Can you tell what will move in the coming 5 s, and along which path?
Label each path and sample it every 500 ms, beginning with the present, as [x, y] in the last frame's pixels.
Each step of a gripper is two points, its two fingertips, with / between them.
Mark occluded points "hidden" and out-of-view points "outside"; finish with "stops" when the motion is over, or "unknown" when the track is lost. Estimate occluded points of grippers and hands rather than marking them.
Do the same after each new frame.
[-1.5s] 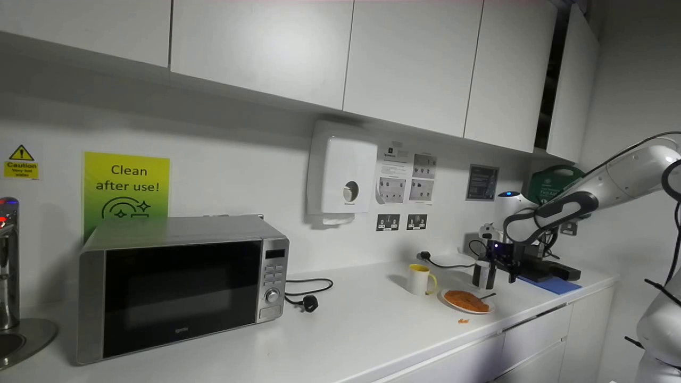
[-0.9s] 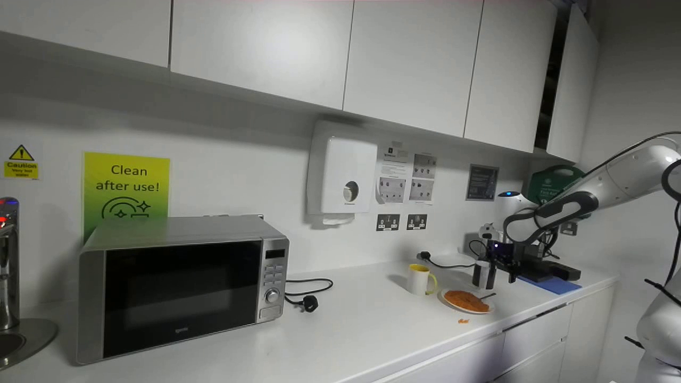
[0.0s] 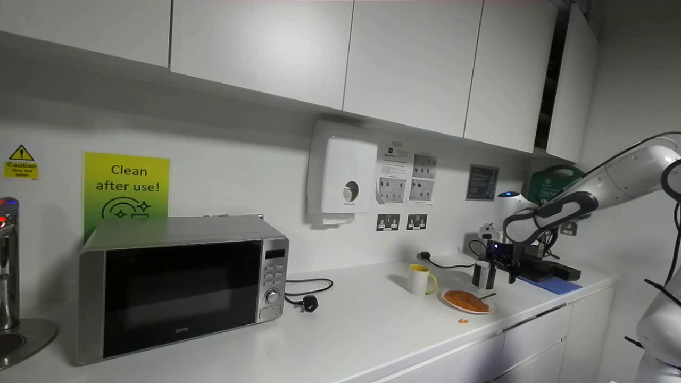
gripper: [492, 270]/[510, 282] [490, 270]/[508, 282] [489, 273]/[507, 285] [490, 282]/[509, 294] [490, 287]/[509, 299] [492, 294]/[505, 302] [497, 299]/[500, 300] [496, 298]/[499, 299] [494, 294]/[496, 295] [487, 283]/[490, 285] [486, 273]/[489, 275]

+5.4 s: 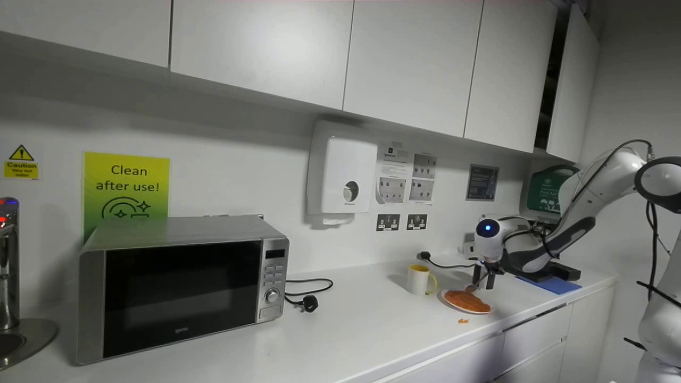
gripper: [488, 270]/[491, 272] [485, 271]/[487, 273] [488, 269]/[491, 271] [489, 272]/[492, 274] [488, 275]/[491, 277] [485, 275]/[488, 277] [482, 277]/[485, 278] [482, 280]/[485, 282] [482, 285]/[485, 287] [486, 288]/[488, 290] [488, 288]/[491, 290]

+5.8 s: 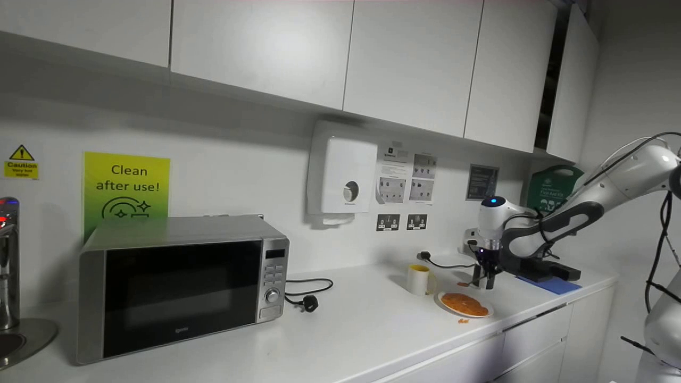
metal spoon: [471, 282] [467, 273] [462, 265] [457, 262] [454, 258] [450, 256] [444, 256] [438, 257] [434, 259] [431, 261] [430, 263]
gripper: [486, 276]/[488, 278] [481, 268]/[483, 270] [475, 260]/[477, 262] [471, 255]/[473, 257] [469, 252]/[471, 254] [464, 251]/[466, 253] [459, 252]/[461, 254] [452, 251]/[454, 253] [447, 253]/[449, 254] [445, 257]/[447, 259] [445, 259]/[447, 261]

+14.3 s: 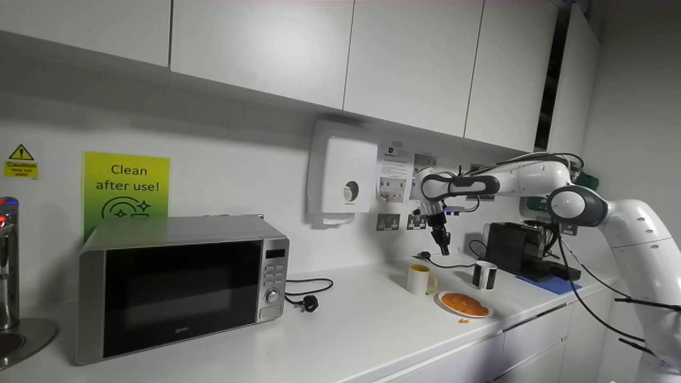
metal spoon: [427, 255] [439, 259] [454, 262] [470, 268] [486, 278] [494, 287] [498, 292] [500, 296] [500, 296] [498, 299] [497, 301]
gripper: [445, 255]/[447, 255] [456, 256]/[458, 256] [470, 258]/[472, 258] [489, 262]/[492, 263] [505, 270]/[507, 272] [512, 278]/[514, 280] [515, 281]/[518, 283] [515, 283]/[518, 284] [515, 283]/[518, 285] stops

